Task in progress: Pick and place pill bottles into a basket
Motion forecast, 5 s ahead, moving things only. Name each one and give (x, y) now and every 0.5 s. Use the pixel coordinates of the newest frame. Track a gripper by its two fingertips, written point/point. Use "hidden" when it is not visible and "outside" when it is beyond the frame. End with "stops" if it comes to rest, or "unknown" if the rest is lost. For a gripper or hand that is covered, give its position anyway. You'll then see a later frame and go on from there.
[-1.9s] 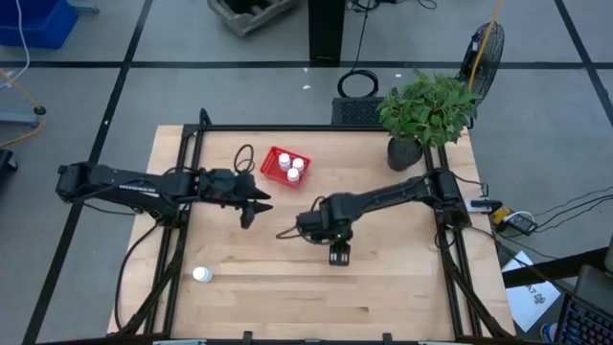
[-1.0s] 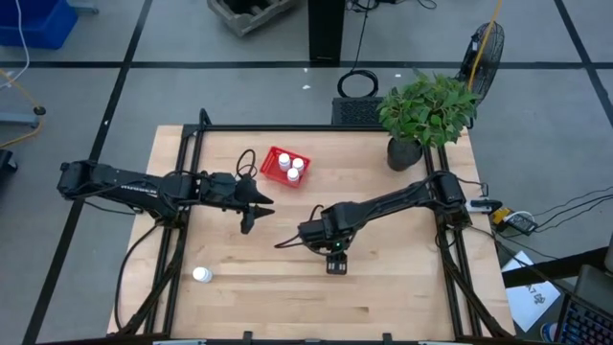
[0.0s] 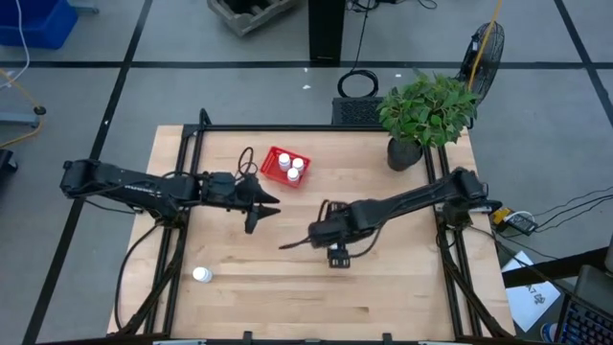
white pill bottle: hidden hidden (333, 253) (333, 253) (333, 253) (333, 253) (333, 251) (323, 233) (296, 196) (281, 176) (280, 171)
robot's left gripper: (280, 202)/(281, 211) (305, 224)/(303, 240) (329, 234)/(328, 255) (333, 240)/(331, 260) (337, 242)/(336, 262) (337, 243)/(335, 262) (337, 245)/(336, 255) (329, 231)/(329, 241) (298, 188)/(301, 197) (273, 158)/(279, 164) (275, 160)/(281, 166)
robot's right gripper: (331, 249)/(331, 229) (333, 233)/(337, 212) (344, 225)/(349, 204) stops

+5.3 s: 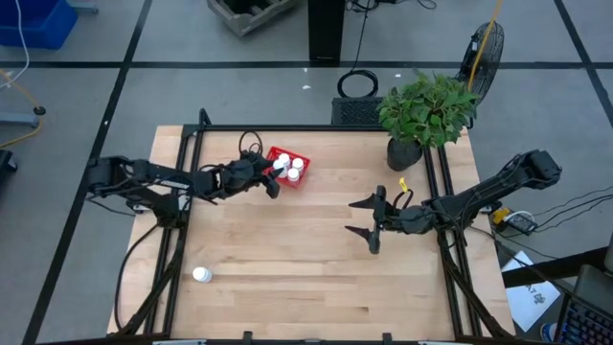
robot's left gripper: (277, 162)/(283, 168) (280, 165)/(286, 172) (282, 168)/(288, 174) (279, 167)/(289, 180) (262, 221)/(259, 235) (229, 249)/(228, 259) (231, 256)/(228, 267) (232, 259)/(227, 270) (220, 277)/(209, 287) (213, 270)/(202, 277) (199, 277)/(186, 284)
robot's right gripper: (345, 225)/(349, 205) (345, 225)/(349, 205) (345, 225)/(349, 205) (346, 225)/(349, 205) (346, 227)/(349, 207) (346, 229)/(349, 208) (375, 211)/(377, 193) (384, 210)/(386, 195) stops

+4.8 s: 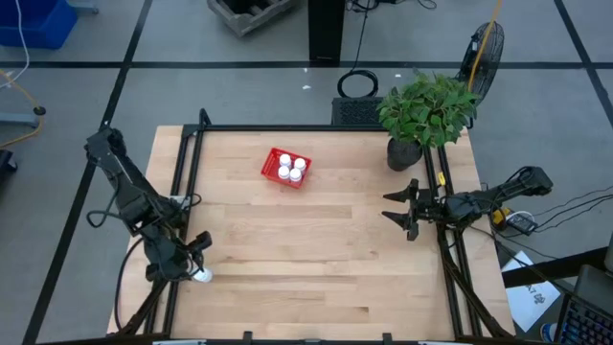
white pill bottle: (202, 275) (202, 275) (202, 275) (202, 275) (202, 275) (202, 275) (202, 275) (202, 275) (203, 275) (203, 275) (196, 262)
robot's left gripper: (203, 272)/(191, 280) (211, 269)/(195, 282) (219, 263)/(208, 288) (225, 250)/(219, 276) (210, 253)/(205, 277) (204, 254)/(193, 279) (206, 258)/(196, 283) (209, 257)/(202, 282) (205, 269)/(200, 281) (207, 268)/(203, 283) (205, 275)/(202, 283)

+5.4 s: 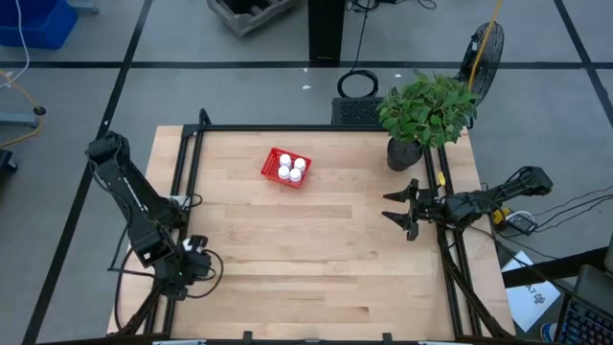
white pill bottle: (190, 251) (195, 241) (199, 241) (197, 243) (194, 244) hidden hidden hidden hidden hidden hidden
robot's left gripper: (206, 274)/(203, 280) (218, 252)/(215, 258) (228, 257)/(228, 264) (203, 244)/(207, 249) (212, 228)/(218, 232) (201, 239)/(207, 242) (197, 243)/(207, 247) (180, 246)/(198, 250) (186, 246)/(205, 248) (189, 242)/(207, 245) (196, 248)/(207, 251)

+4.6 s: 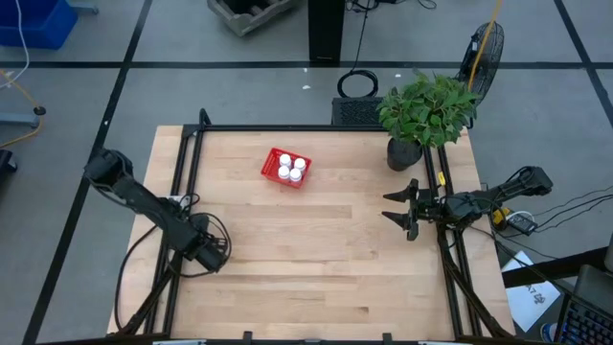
white pill bottle: hidden hidden (199, 270) (211, 274) (223, 277) (235, 281) (233, 280) (232, 280) (232, 281) (231, 283) (242, 273)
robot's left gripper: (189, 243)/(206, 246) (196, 249)/(206, 252) (192, 270)/(200, 276) (208, 277)/(220, 279) (226, 280)/(238, 282) (230, 285)/(237, 287) (242, 275)/(243, 276) (233, 261)/(235, 269) (232, 277)/(231, 296) (230, 276)/(231, 296) (235, 274)/(236, 284)

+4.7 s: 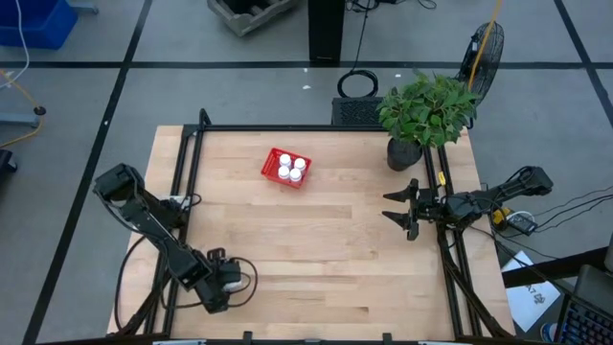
white pill bottle: (231, 284) (250, 267) (259, 255) (261, 253) (262, 258) (262, 265) (262, 271) (263, 275) hidden hidden (253, 277)
robot's left gripper: (230, 277)/(231, 294) (249, 263)/(250, 273) (266, 249)/(270, 259) (267, 248)/(270, 258) (270, 267)/(272, 275) (263, 285)/(266, 294) (257, 280)/(260, 289) (259, 270)/(262, 280) (264, 268)/(268, 284) (269, 264)/(271, 278) (264, 269)/(267, 283)

